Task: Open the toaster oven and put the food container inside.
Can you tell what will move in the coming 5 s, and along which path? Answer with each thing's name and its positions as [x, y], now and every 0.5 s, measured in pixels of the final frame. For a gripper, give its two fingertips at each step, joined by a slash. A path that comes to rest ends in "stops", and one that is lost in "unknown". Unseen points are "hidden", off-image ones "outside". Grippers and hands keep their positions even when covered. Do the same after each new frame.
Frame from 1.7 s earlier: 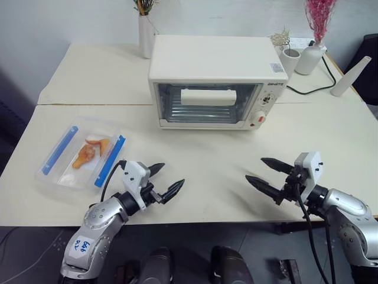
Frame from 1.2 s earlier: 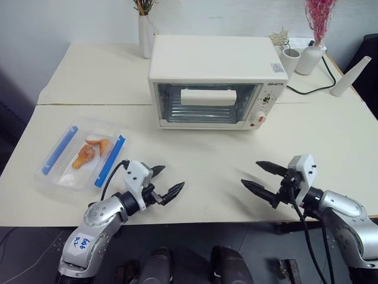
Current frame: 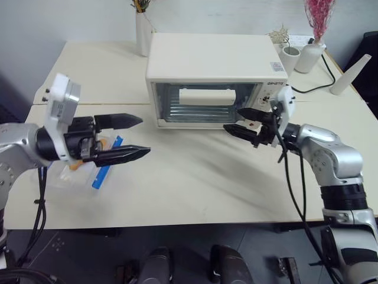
glass toaster oven door with white handle: [206, 104] [201, 109] [199, 113] [200, 118] [201, 122] [201, 135] [199, 148] [200, 151] stops
clear food container with blue clips and chicken pieces: [84, 156] [79, 157] [76, 158] [77, 158] [77, 158] [79, 157] [79, 157] [80, 157] [83, 155] [86, 154] [88, 151]
left gripper: [143, 121]/[151, 149] [151, 106]/[159, 134] [157, 99]/[165, 123] [162, 104]/[167, 118] [167, 109]/[170, 113] [172, 121]/[174, 124] [178, 133]/[180, 135] [144, 134]/[145, 138] [100, 157]/[101, 163] [64, 177]/[65, 185] [72, 176]/[73, 181]
right gripper: [237, 111]/[223, 126] [225, 114]/[213, 134] [219, 117]/[209, 141] [223, 122]/[212, 145] [227, 127]/[215, 149] [251, 126]/[239, 150] [266, 120]/[252, 146] [258, 118]/[248, 146] [248, 122]/[242, 150] [239, 125]/[236, 154] [240, 125]/[236, 154]

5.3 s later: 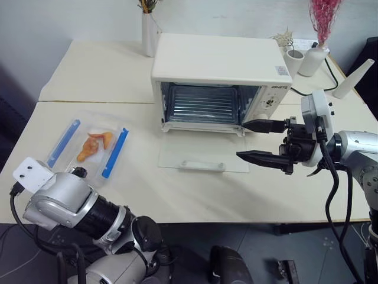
clear food container with blue clips and chicken pieces: [89, 149] [85, 141] [83, 137] [78, 141] [76, 140] [77, 139] [84, 144] [94, 137] [125, 138] [171, 144] [202, 141]
left gripper: [77, 175]/[79, 179] [61, 163]/[63, 166] [54, 157]/[57, 161] [49, 161]/[51, 166] [46, 160]/[49, 165] [48, 157]/[51, 162] [50, 160]/[53, 163] [62, 145]/[63, 149] [95, 134]/[94, 138] [141, 131]/[141, 133] [170, 125]/[169, 129]
right gripper: [241, 125]/[236, 153] [240, 124]/[234, 152] [240, 125]/[233, 153] [238, 125]/[232, 152] [237, 121]/[230, 150] [236, 122]/[229, 150] [235, 122]/[229, 150] [240, 124]/[234, 152] [255, 128]/[246, 153] [267, 133]/[256, 157] [276, 137]/[262, 161]

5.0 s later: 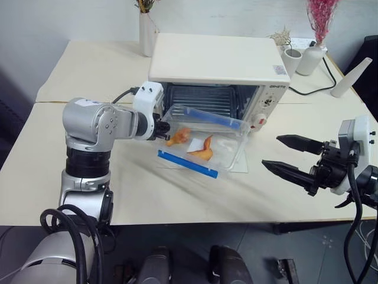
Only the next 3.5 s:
clear food container with blue clips and chicken pieces: [202, 141] [200, 145] [197, 146] [199, 143] [198, 134] [199, 120] [199, 106] [199, 103]
left gripper: [170, 125]/[169, 129] [176, 118]/[175, 121] [150, 86]/[149, 88] [159, 155]/[159, 158] [170, 157]/[170, 159] [171, 137]/[171, 139] [173, 116]/[172, 119] [149, 113]/[151, 133]
right gripper: [276, 137]/[262, 161] [280, 137]/[265, 160] [277, 132]/[268, 151] [227, 173]/[227, 176] [214, 165]/[213, 167] [221, 145]/[220, 148] [229, 126]/[228, 129] [244, 168]/[242, 171]

